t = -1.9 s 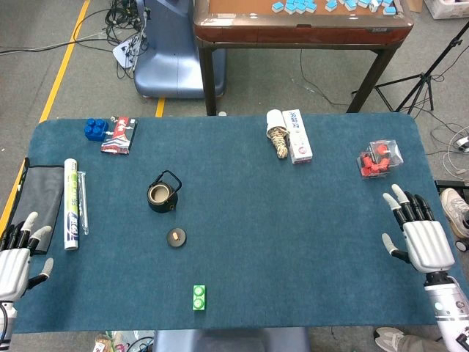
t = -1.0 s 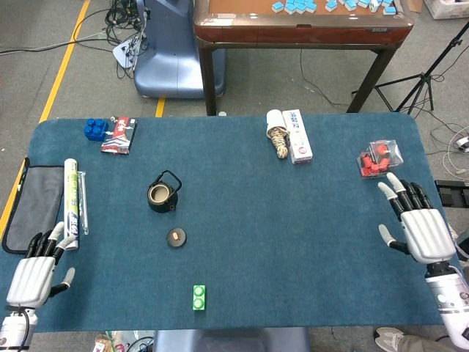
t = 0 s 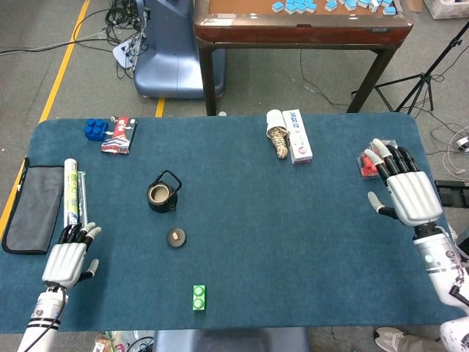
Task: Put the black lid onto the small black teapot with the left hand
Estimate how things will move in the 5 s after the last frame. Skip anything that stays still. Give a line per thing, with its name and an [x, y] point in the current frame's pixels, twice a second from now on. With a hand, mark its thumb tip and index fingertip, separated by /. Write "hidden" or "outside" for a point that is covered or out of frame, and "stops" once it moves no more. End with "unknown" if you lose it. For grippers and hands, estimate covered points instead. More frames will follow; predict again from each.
left hand: [97, 260]/[100, 230] [117, 260]/[120, 230] [128, 256]/[134, 227] [141, 254]/[147, 225] [155, 254]/[162, 226] [166, 249]/[171, 224] [172, 243]/[176, 225] [177, 240]/[182, 223] [176, 240]/[181, 227] [175, 240]/[180, 228] [171, 240]/[176, 227]
right hand: [370, 193]/[366, 151] [373, 191]/[368, 150] [380, 190]/[376, 148] [385, 190]/[382, 148] [390, 191]/[388, 149] [396, 191]/[396, 148] [401, 190]/[401, 148] [404, 189]/[405, 147] [404, 189]/[405, 147] [403, 189]/[404, 147] [398, 189]/[398, 147]

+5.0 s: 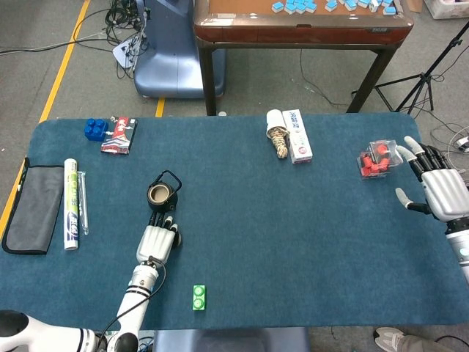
black teapot lid: [172, 238] [157, 237] [159, 234] [160, 225] [164, 216] [166, 206] [165, 198] [164, 191] [163, 188] [162, 188] [159, 189]
left hand: [171, 240]/[175, 227] [155, 239]/[160, 225] [158, 235]/[162, 222] [159, 225]/[164, 213] [162, 216]/[167, 204] [164, 206]/[170, 194] [164, 198]/[171, 186] [161, 192]/[169, 179] [159, 191]/[168, 175] [157, 193]/[166, 175] [152, 198]/[161, 176]
right hand: [397, 189]/[397, 147] [393, 188]/[391, 147] [389, 189]/[388, 148] [390, 185]/[389, 144] [389, 181]/[389, 139] [390, 176]/[390, 134] [390, 171]/[390, 130] [388, 167]/[389, 125] [388, 165]/[389, 123] stops

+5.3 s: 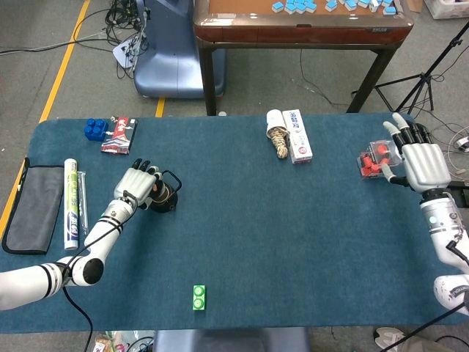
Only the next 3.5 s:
left hand: [149, 200]/[159, 177] [149, 202]/[159, 177] [149, 202]/[160, 177] [152, 204]/[163, 177] [149, 209]/[159, 180] [124, 223]/[132, 189] [86, 251]/[88, 215] [62, 268]/[60, 232]
right hand: [384, 165]/[385, 122] [384, 165]/[385, 122] [383, 165]/[383, 122] [382, 165]/[383, 123] [378, 168]/[378, 126] [378, 185]/[377, 144] [393, 228]/[395, 186] [405, 262]/[409, 221]

